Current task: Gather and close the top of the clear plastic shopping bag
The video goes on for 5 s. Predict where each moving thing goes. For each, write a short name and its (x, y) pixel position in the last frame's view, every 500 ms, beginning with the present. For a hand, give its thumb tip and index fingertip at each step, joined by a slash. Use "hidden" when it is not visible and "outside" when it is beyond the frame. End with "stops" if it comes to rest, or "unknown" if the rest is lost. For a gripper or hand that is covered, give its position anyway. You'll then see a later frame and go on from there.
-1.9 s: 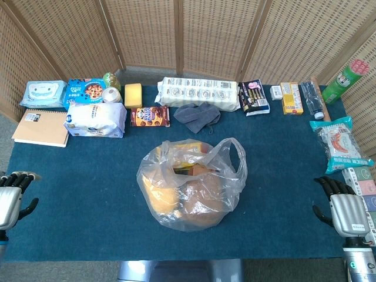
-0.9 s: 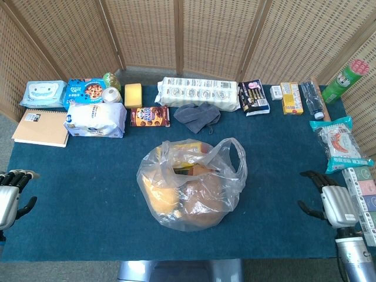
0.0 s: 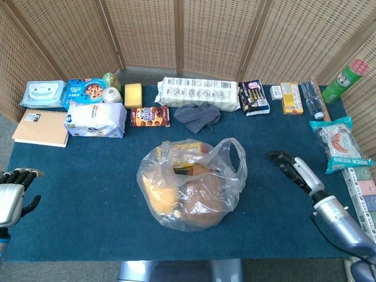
right hand: (281, 166)/(266, 156) (260, 163)/(250, 154) (237, 160)/(229, 151) (231, 149)/(216, 148) (231, 145)/(213, 145) (243, 147)/(224, 149) (254, 143)/(226, 147) (250, 139)/(213, 155) (243, 143)/(216, 165) (260, 130)/(227, 151) (272, 120)/(230, 136)

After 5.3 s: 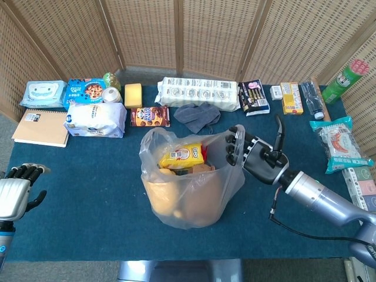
left hand: (45, 192)/(50, 171) (53, 179)/(59, 157) (72, 166)/(81, 139) (94, 159)/(105, 129) (127, 151)/(140, 121) (156, 144)/(169, 121) (163, 141)/(170, 129) (162, 144)/(168, 135) (172, 146)/(193, 110) (195, 140)/(210, 103) (185, 129)/(198, 90)
right hand: (277, 115)/(230, 129) (284, 114)/(235, 128) (277, 124)/(225, 142) (270, 136)/(211, 159) (267, 144)/(210, 165) (270, 144)/(212, 164) (275, 141)/(215, 161) (278, 139)/(218, 160) (282, 138)/(220, 158) (285, 139)/(221, 159) (285, 136)/(223, 156)

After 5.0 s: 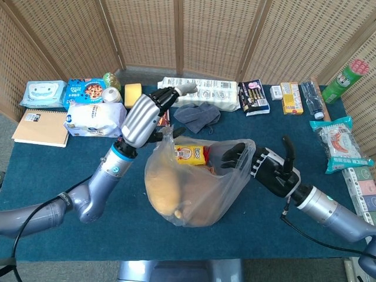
left hand: (184, 129)/(197, 89) (191, 128)/(206, 87) (202, 134)/(225, 94) (212, 136)/(241, 98) (220, 136)/(254, 100) (227, 138)/(264, 102) (230, 137)/(267, 103) (229, 136)/(266, 101) (230, 136)/(267, 101) (233, 136)/(271, 101) (231, 135)/(267, 98)
right hand: (285, 136)/(223, 156) (280, 136)/(219, 151) (277, 135)/(216, 146) (267, 136)/(209, 147) (255, 138)/(201, 150) (245, 139)/(195, 150) (242, 138)/(191, 150) (241, 138)/(190, 150) (236, 139)/(186, 151) (228, 141)/(180, 156) (224, 142)/(179, 162)

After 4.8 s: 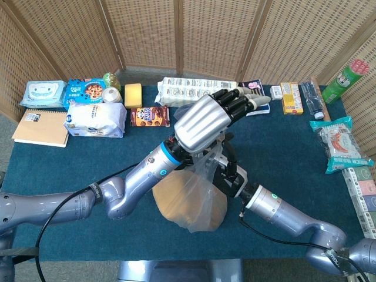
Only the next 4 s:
clear plastic shopping bag: (191, 183) (190, 184) (190, 184) (191, 185) (191, 185) (193, 184) (197, 183) (198, 182) (207, 175)
left hand: (233, 135)/(270, 99) (228, 135)/(262, 96) (222, 133)/(253, 91) (220, 133)/(250, 90) (219, 134)/(250, 93) (211, 137)/(243, 96) (204, 142)/(236, 99) (196, 147)/(223, 102) (157, 152)/(172, 102)
right hand: (225, 142)/(177, 159) (222, 143)/(182, 167) (217, 146)/(186, 167) (210, 157)/(193, 166) (202, 169)/(199, 165) (206, 165)/(207, 159) (213, 159)/(216, 151) (215, 155)/(219, 147) (219, 140)/(225, 135)

